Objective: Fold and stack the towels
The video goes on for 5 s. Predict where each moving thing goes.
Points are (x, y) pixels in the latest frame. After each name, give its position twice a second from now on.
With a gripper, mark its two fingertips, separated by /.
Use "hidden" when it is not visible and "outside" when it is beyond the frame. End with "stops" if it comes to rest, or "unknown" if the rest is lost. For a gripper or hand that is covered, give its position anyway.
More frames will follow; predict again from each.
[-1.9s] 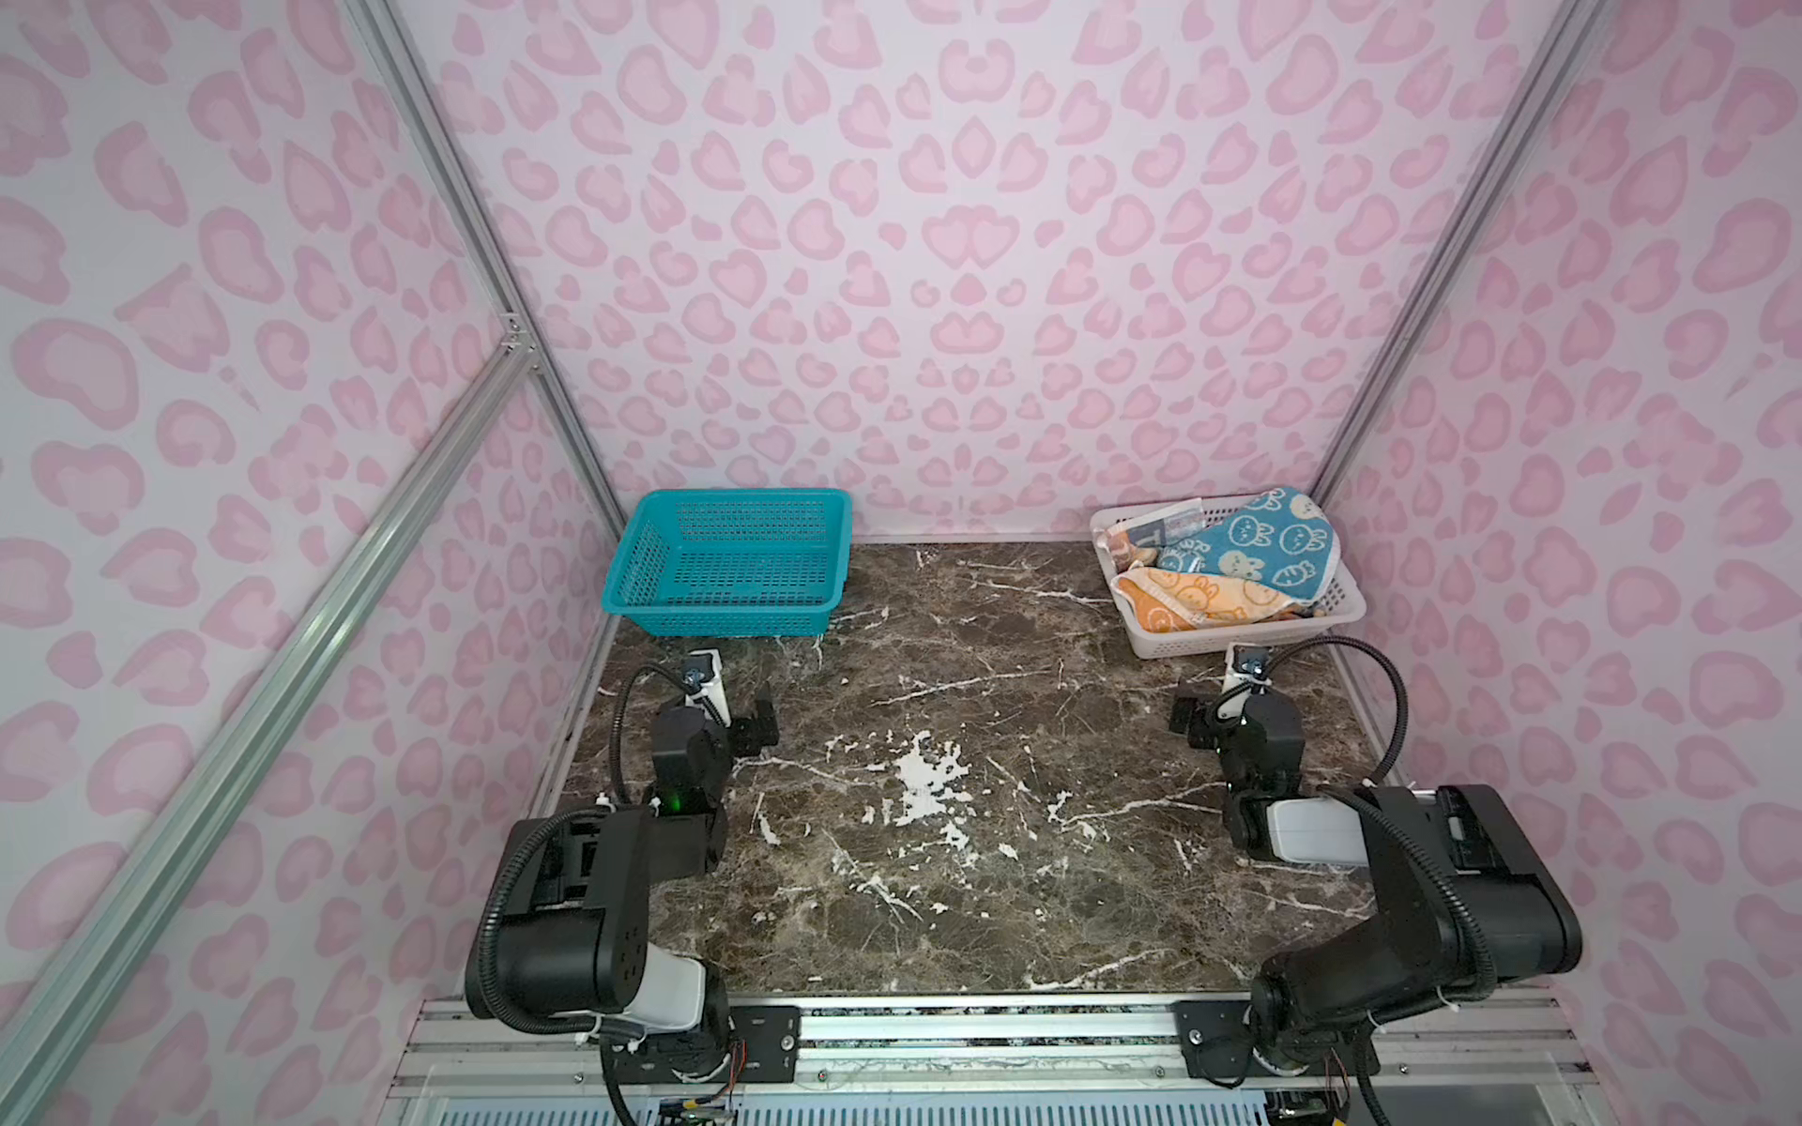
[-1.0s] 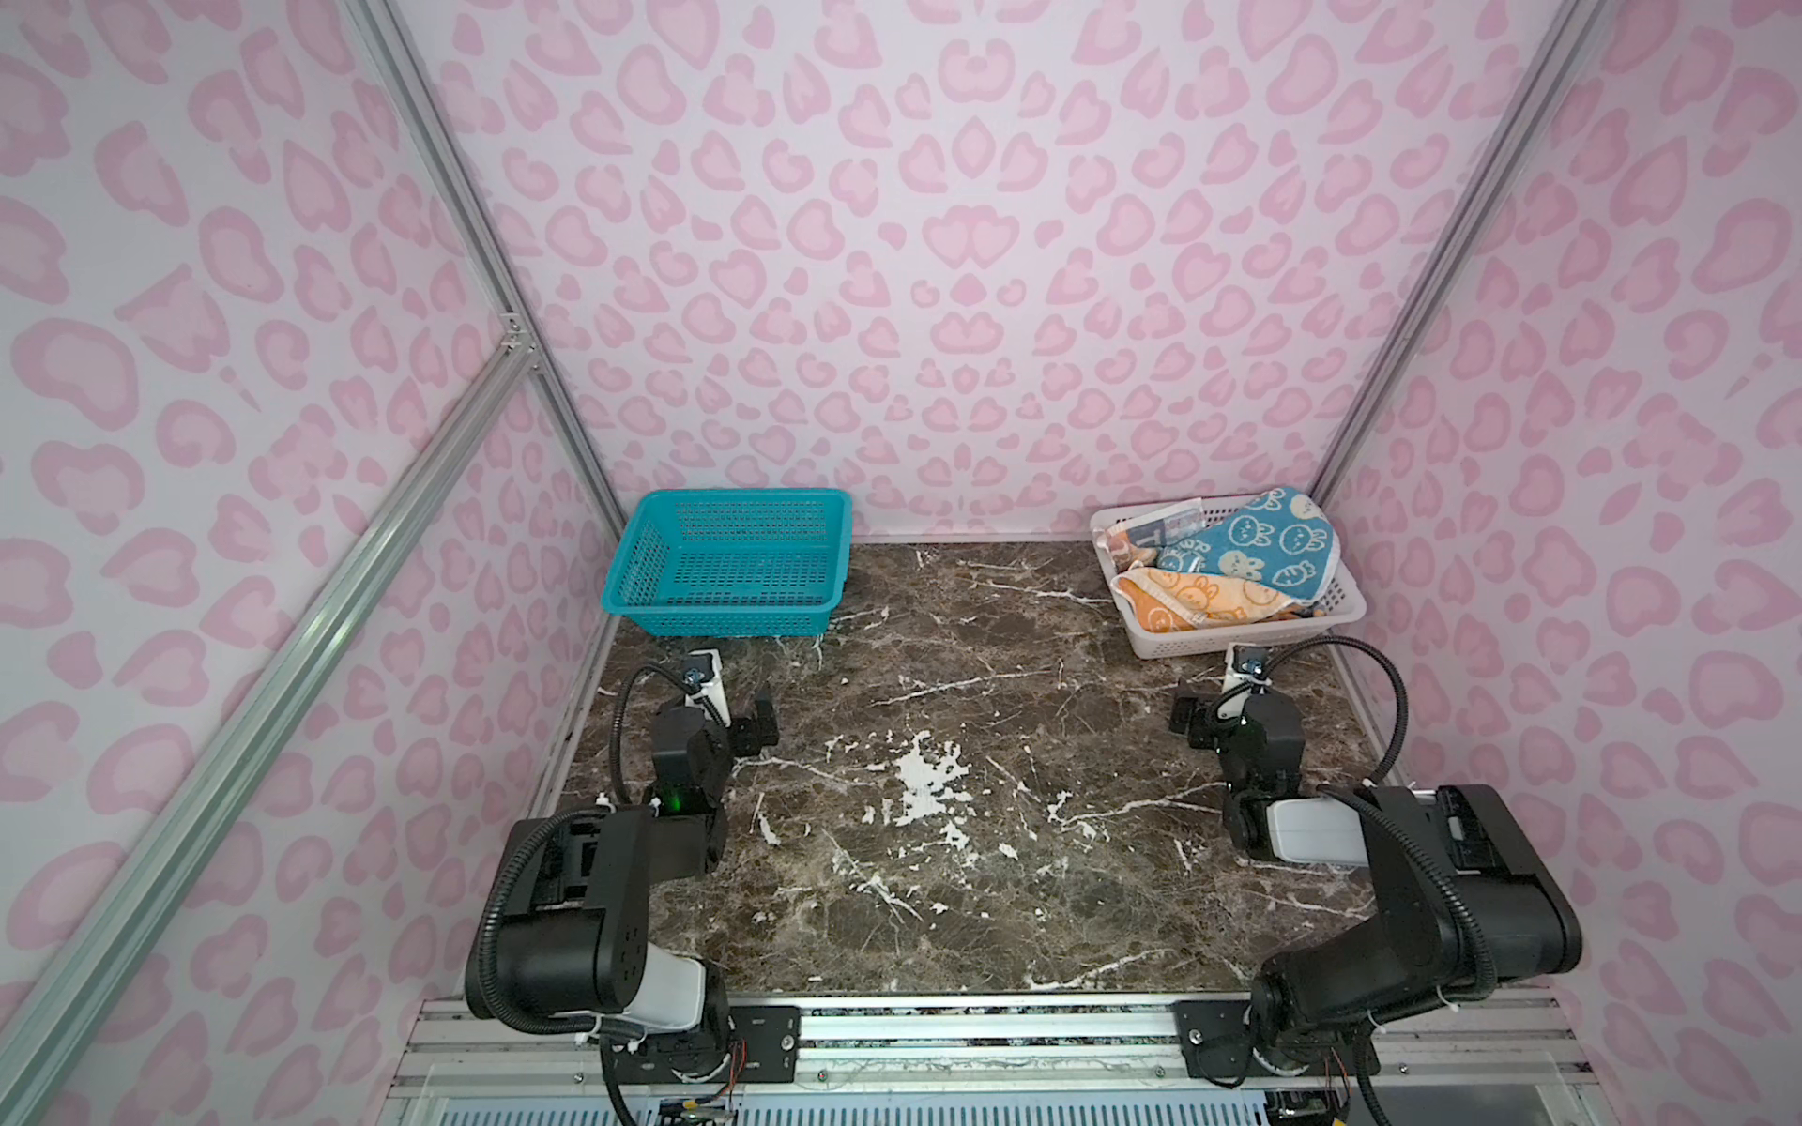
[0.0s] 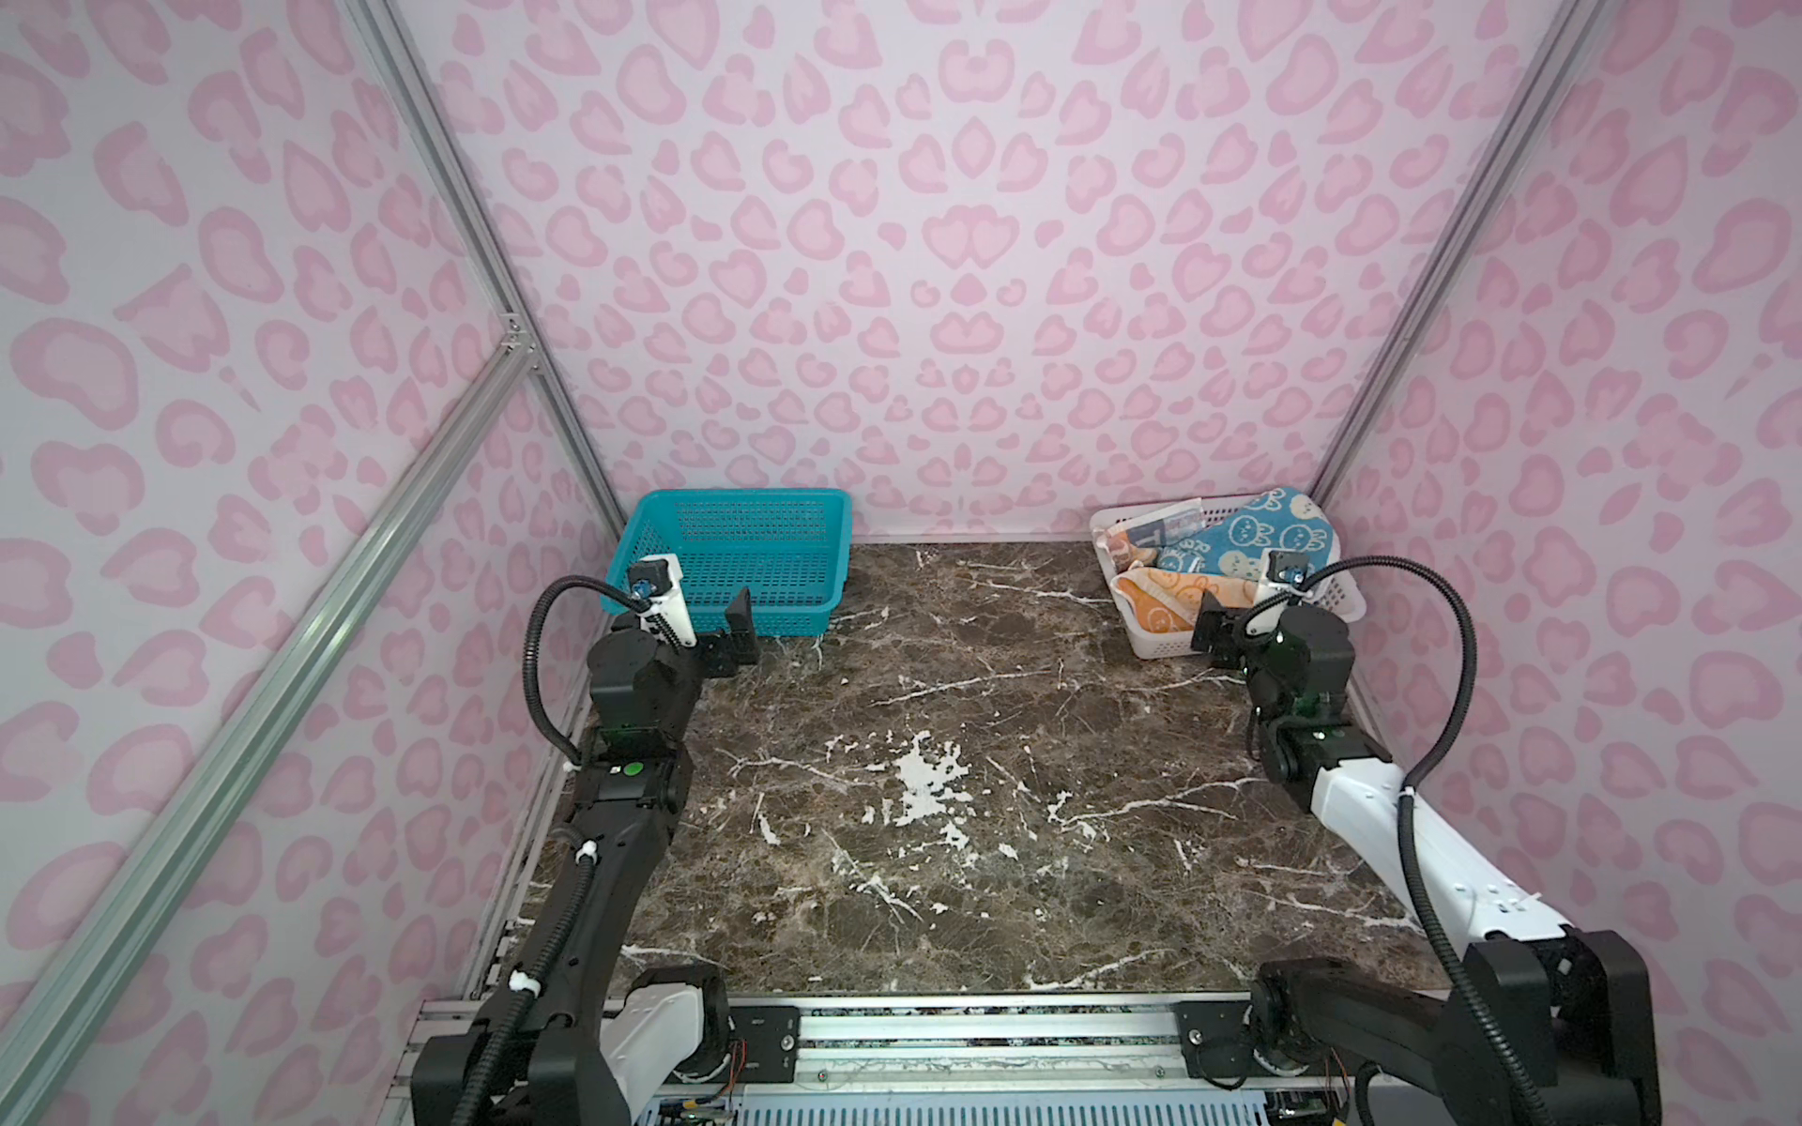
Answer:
orange patterned towel: (1199, 597) (1199, 597) (1199, 597) (1198, 597) (1196, 596) (1192, 591) (1162, 584) (1098, 571) (1048, 696) (1028, 746) (1037, 746)
blue patterned towel: (1256, 549) (1256, 549) (1256, 550) (1254, 554) (1250, 558) (1250, 560) hidden (1236, 586) stops
robot's left gripper: (666, 599)/(741, 595) (733, 641)/(803, 645) (791, 666)/(856, 676) (824, 655)/(887, 667) (830, 653)/(892, 665) (839, 643)/(901, 655) (844, 627)/(905, 641) (835, 624)/(898, 649) (837, 643)/(898, 679) (861, 668)/(920, 702) (917, 651)/(964, 697)
robot's right gripper: (1206, 594)/(1282, 599) (1209, 570)/(1278, 577) (1235, 584)/(1298, 596) (1230, 596)/(1280, 607) (1251, 581)/(1253, 582) (1245, 534)/(1247, 534) (1194, 468)/(1196, 468) (1097, 458)/(1099, 457) (1048, 630)/(1049, 630) (1063, 690)/(1080, 691) (1116, 673)/(1162, 672)

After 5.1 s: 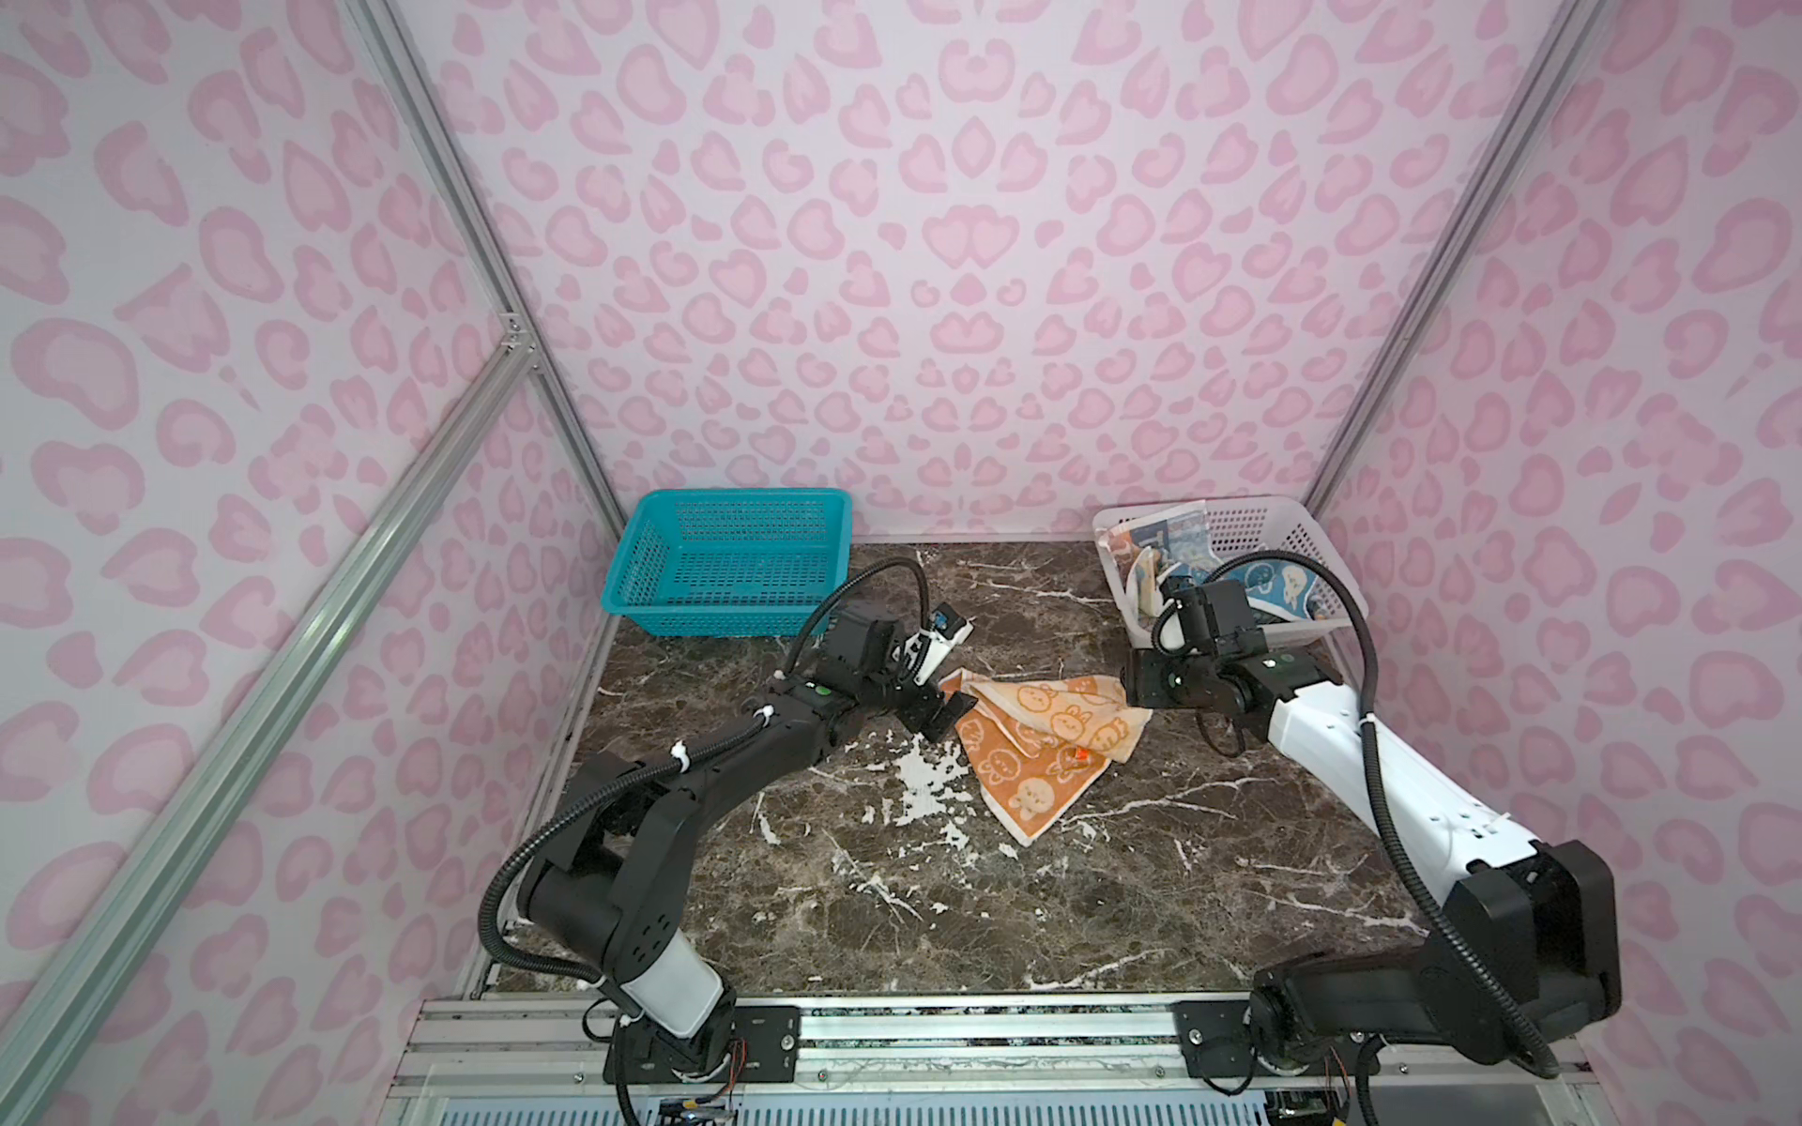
orange patterned towel: (1039, 746) (1039, 746) (1039, 746) (1033, 745) (1025, 743) (1011, 740) (997, 736) (986, 736) (983, 740) (985, 734) (974, 749)
robot's left gripper: (930, 651)/(974, 698) (953, 663)/(984, 708) (967, 664)/(990, 703) (979, 683)/(982, 687) (974, 676)/(974, 677) (964, 665)/(964, 665) (938, 694)/(939, 695) (930, 687)/(930, 687) (932, 682)/(932, 682) (933, 679)/(934, 679) (904, 697)/(905, 698)
robot's right gripper: (1122, 676)/(1172, 676) (1129, 698)/(1185, 698) (1131, 708)/(1187, 707) (1094, 755)/(1148, 753) (1089, 756)/(1112, 760) (1088, 718)/(1089, 718) (1053, 765)/(1088, 745) (1043, 749)/(1073, 717) (1056, 724)/(1075, 704) (1060, 688)/(1061, 687) (1017, 772)/(1018, 771)

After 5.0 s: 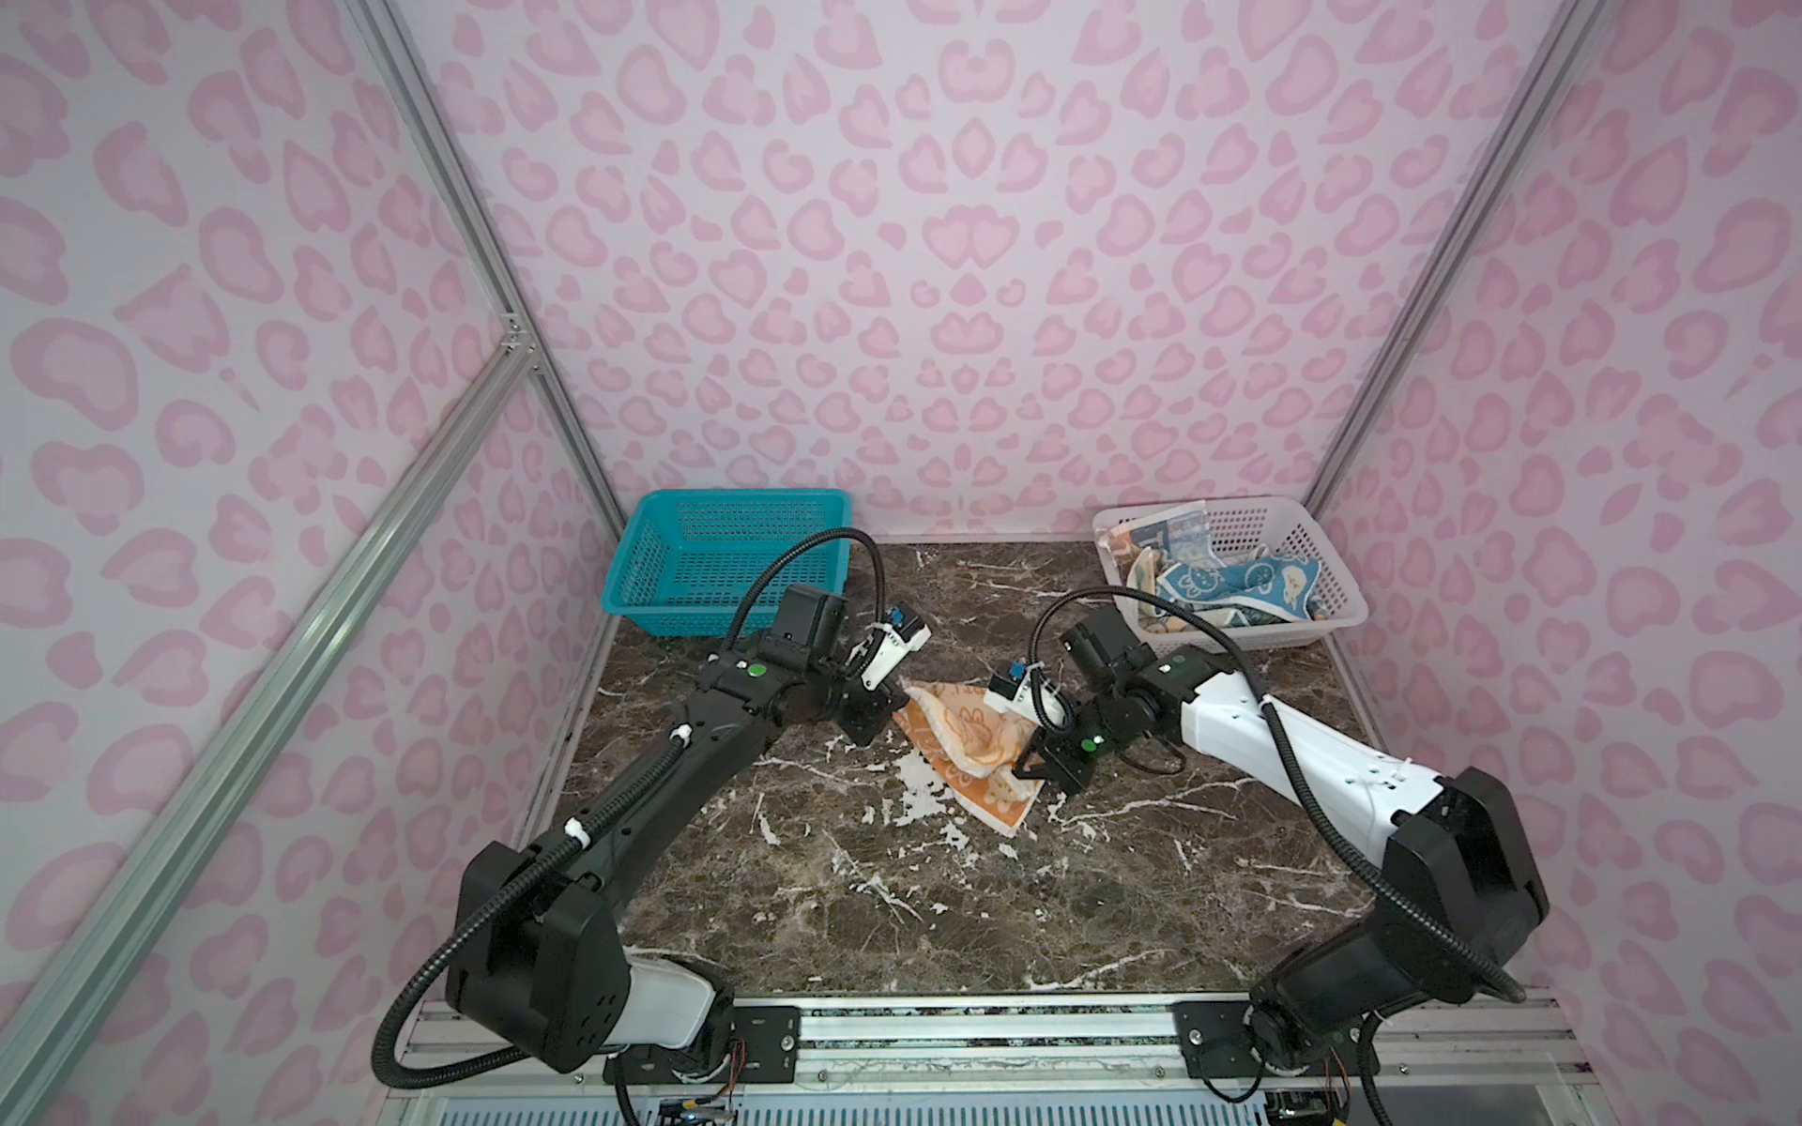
robot's left gripper: (904, 697)/(905, 698) (914, 714)/(915, 715) (913, 717)/(914, 717) (911, 711)/(912, 711) (912, 708)/(913, 709) (912, 701)/(913, 702) (916, 663)/(917, 664) (920, 686)/(920, 686) stops
robot's right gripper: (1017, 772)/(1018, 771) (1007, 767)/(1015, 762) (1016, 767)/(1040, 742) (995, 804)/(1017, 769) (1007, 793)/(1023, 768) (1033, 746)/(1035, 745) (1046, 704)/(1048, 703) (1029, 748)/(1043, 737) (1036, 752)/(1058, 732) (1045, 739)/(1065, 722) (1059, 735)/(1061, 733)

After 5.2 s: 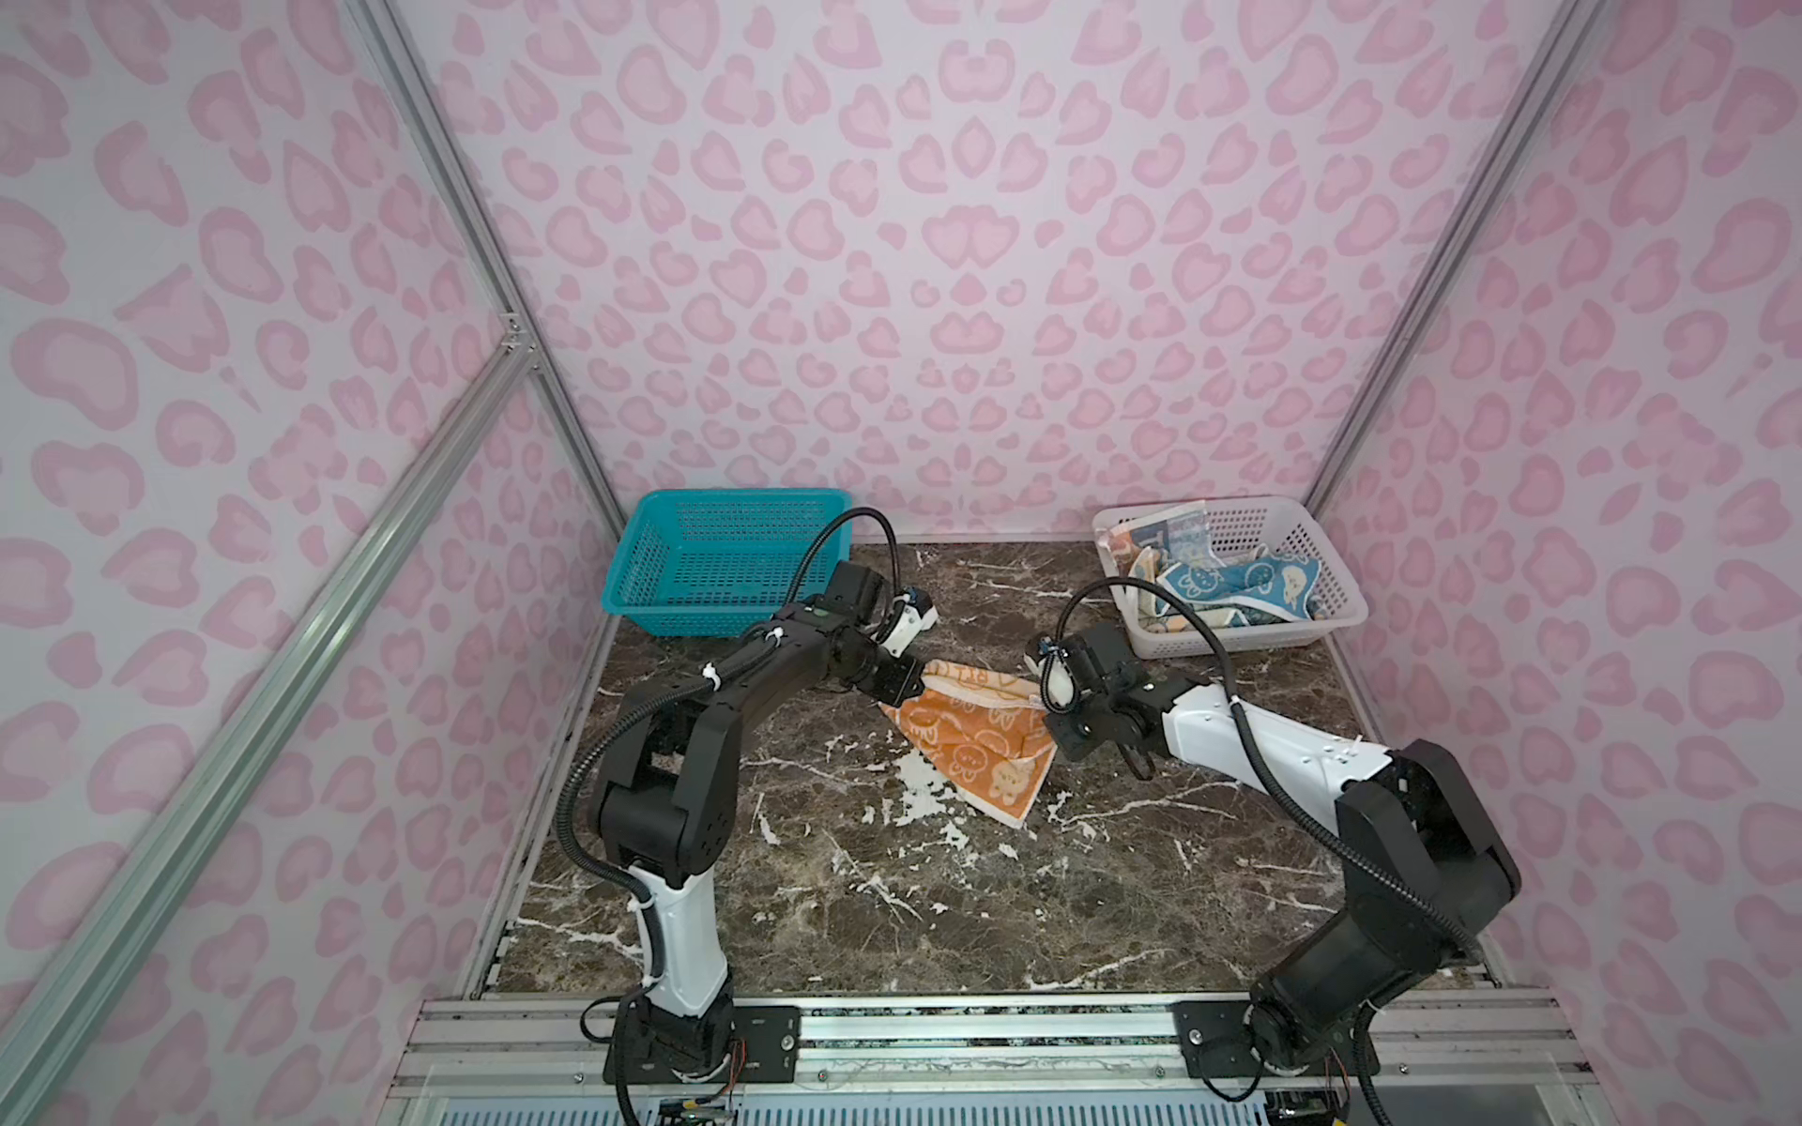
orange patterned towel: (977, 735) (985, 701) (976, 698) (994, 698) (1008, 653) (998, 626) (963, 729) (982, 716) (974, 708) (979, 700) (973, 723)
robot's left gripper: (920, 685)/(921, 685) (909, 616)/(909, 616) (864, 603)/(865, 604) (887, 573)/(888, 574) (905, 519)/(906, 520) (873, 559)/(874, 560) (862, 566)/(863, 567) (897, 551)/(898, 552) (896, 567)/(896, 568) (916, 539)/(916, 539) (903, 587)/(904, 587)
robot's right gripper: (1061, 720)/(1063, 719) (1081, 622)/(1082, 621) (1110, 610)/(1111, 609) (1127, 552)/(1129, 550) (1101, 501)/(1102, 501) (1097, 576)/(1098, 574) (1122, 557)/(1123, 555) (1064, 560)/(1065, 559) (1057, 582)/(1058, 581) (1084, 537)/(1085, 537) (1070, 604)/(1071, 603)

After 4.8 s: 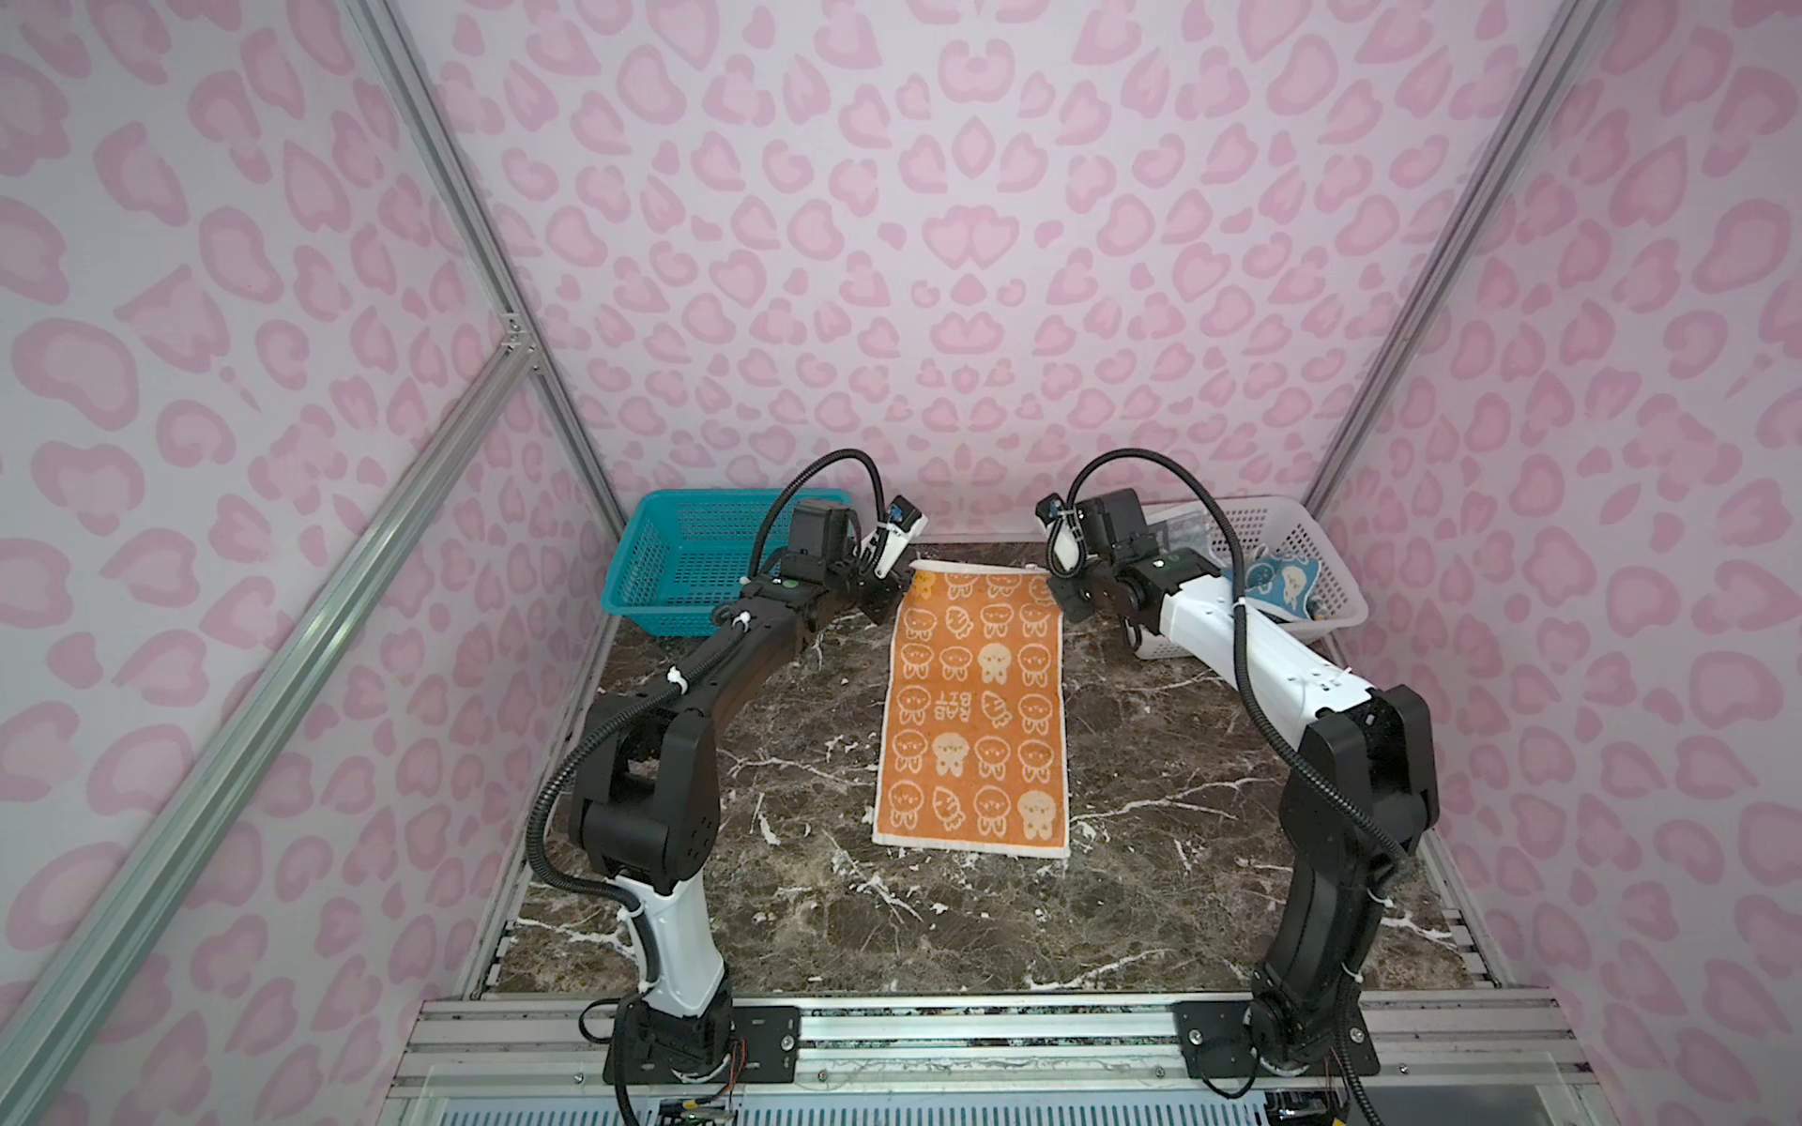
orange patterned towel: (974, 712) (971, 740) (971, 754) (971, 760) (971, 763) stops
robot's left gripper: (907, 567)/(908, 567) (897, 638)/(897, 638) (893, 691)/(894, 692) (897, 725)/(898, 726) (897, 733)/(897, 733) (897, 776)/(898, 777) (897, 805)/(898, 805) (894, 814)/(902, 823) (890, 791)/(902, 802) (910, 786)/(910, 786) (906, 825)/(906, 825)
robot's right gripper: (1070, 577)/(1072, 576) (1064, 657)/(1065, 656) (1060, 708)/(1061, 707) (1062, 747)/(1063, 746) (1063, 759)/(1064, 758) (1058, 816)/(1059, 815) (1054, 843)/(1055, 841) (1055, 857)/(1062, 837) (1045, 829)/(1055, 815) (1040, 852)/(1049, 845) (1045, 853)/(1053, 847)

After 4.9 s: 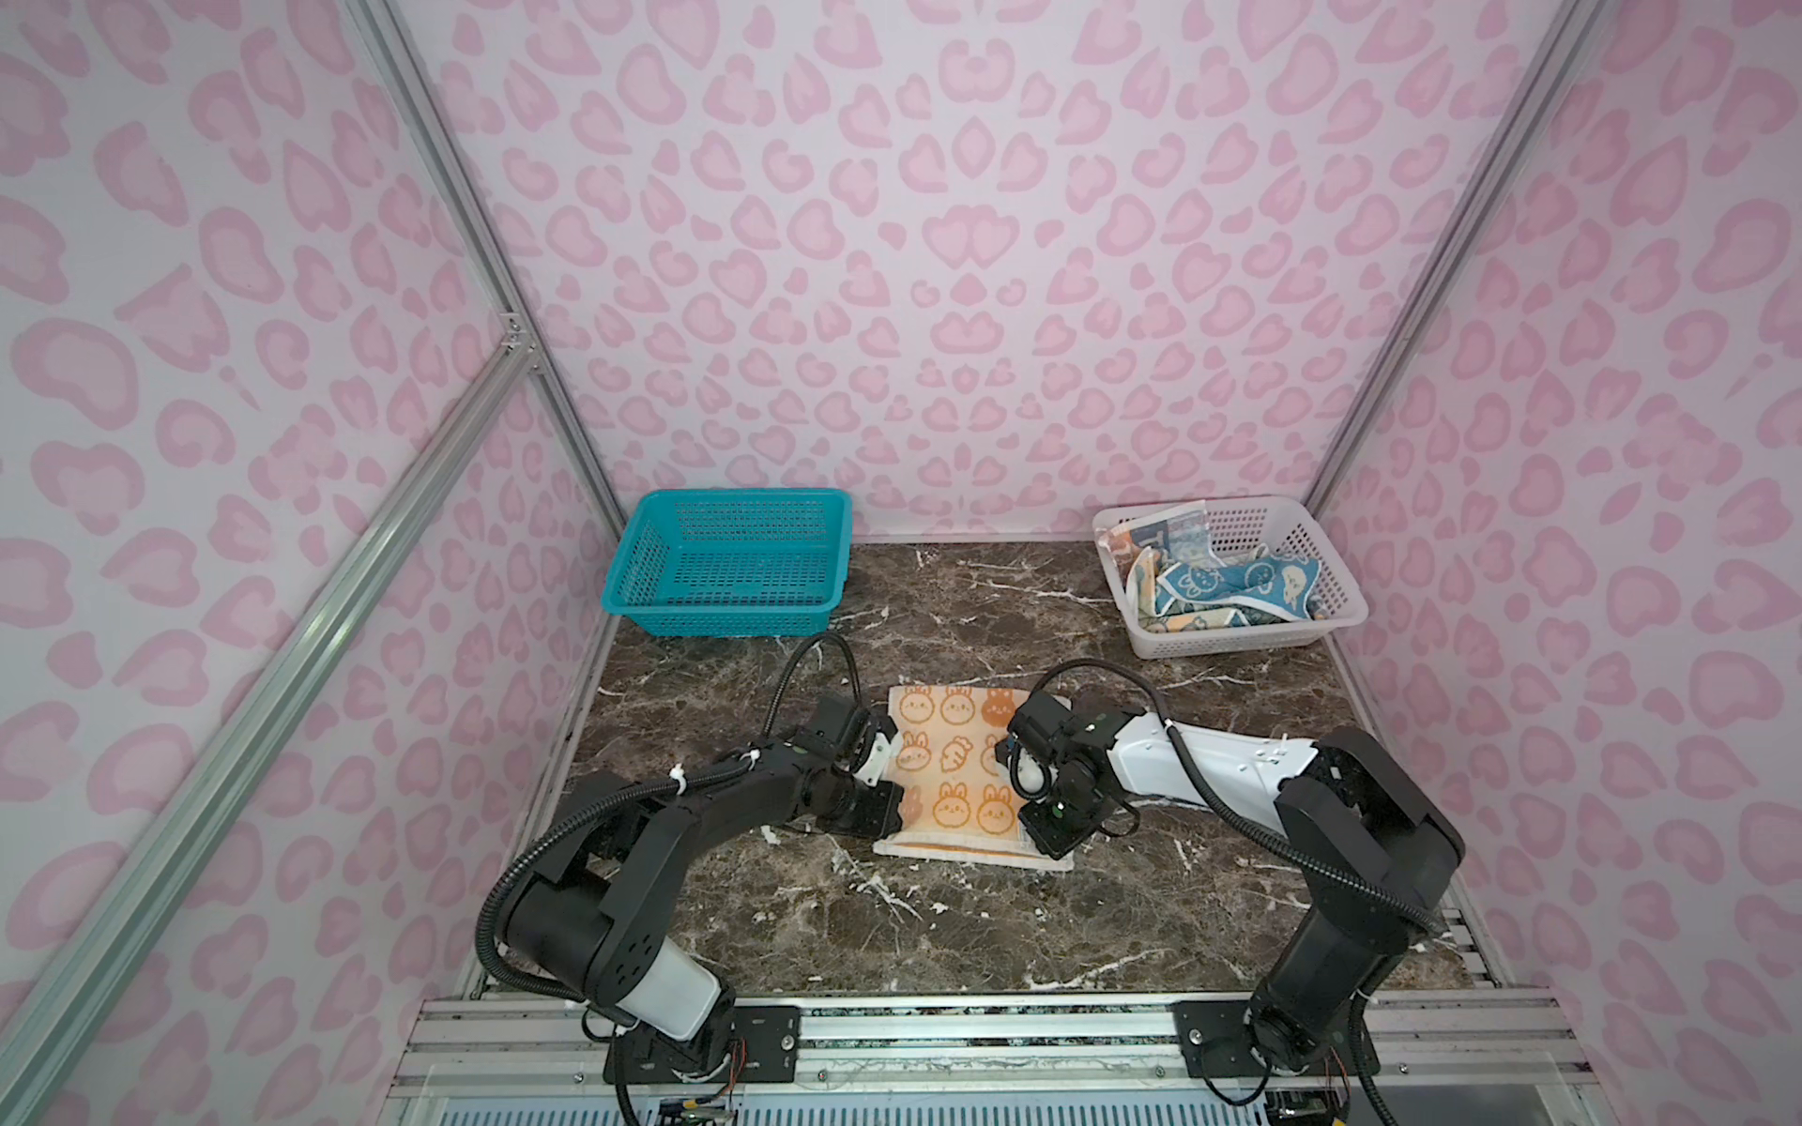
robot's left gripper: (901, 823)/(901, 823) (902, 821)/(902, 821) (886, 711)/(886, 711) (885, 683)/(892, 682) (883, 699)/(896, 696) (883, 698)/(899, 694) (887, 690)/(900, 686) (896, 684)/(896, 684) (897, 682)/(897, 682) (892, 720)/(892, 720) (891, 763)/(891, 763)
robot's right gripper: (1044, 854)/(1052, 848) (1055, 835)/(1064, 828) (1070, 732)/(1082, 729) (1066, 695)/(1087, 698) (1051, 683)/(1067, 688) (1049, 691)/(1068, 697) (1054, 691)/(1055, 691) (1055, 685)/(1056, 685) (1055, 686)/(1056, 686) (1060, 728)/(1062, 728) (1081, 771)/(1082, 771)

